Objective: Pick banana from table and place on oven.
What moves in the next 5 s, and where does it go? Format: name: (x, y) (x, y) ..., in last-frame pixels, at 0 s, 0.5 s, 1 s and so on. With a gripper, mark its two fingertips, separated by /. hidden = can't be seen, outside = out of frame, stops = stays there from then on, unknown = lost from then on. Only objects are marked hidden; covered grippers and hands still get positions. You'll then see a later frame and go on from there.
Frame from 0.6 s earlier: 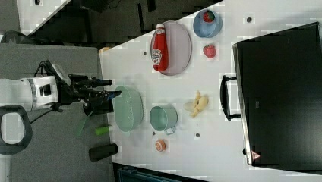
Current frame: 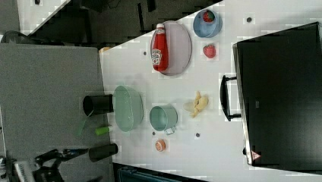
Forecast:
peeled toy banana: (198, 104) (198, 104) (198, 104) (198, 105) (198, 105) (180, 103) (160, 99) (158, 100) (180, 106) (208, 105) (242, 95)
black robot gripper: (89, 150)/(102, 177) (125, 128)/(138, 150) (162, 105)/(174, 123) (181, 102)/(192, 116) (194, 105)/(205, 116) (178, 103)/(189, 112) (156, 100)/(168, 107) (154, 102)/(165, 108) (175, 109)/(187, 117) (203, 108)/(214, 116) (236, 99)/(248, 107)

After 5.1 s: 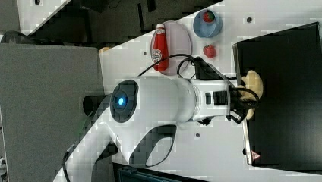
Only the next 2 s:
peeled toy banana: (250, 93) (245, 87) stops
black robot gripper: (244, 97)/(256, 105) (237, 84)/(256, 107) (192, 90)/(211, 115) (133, 104)/(148, 126) (93, 113)/(106, 133)

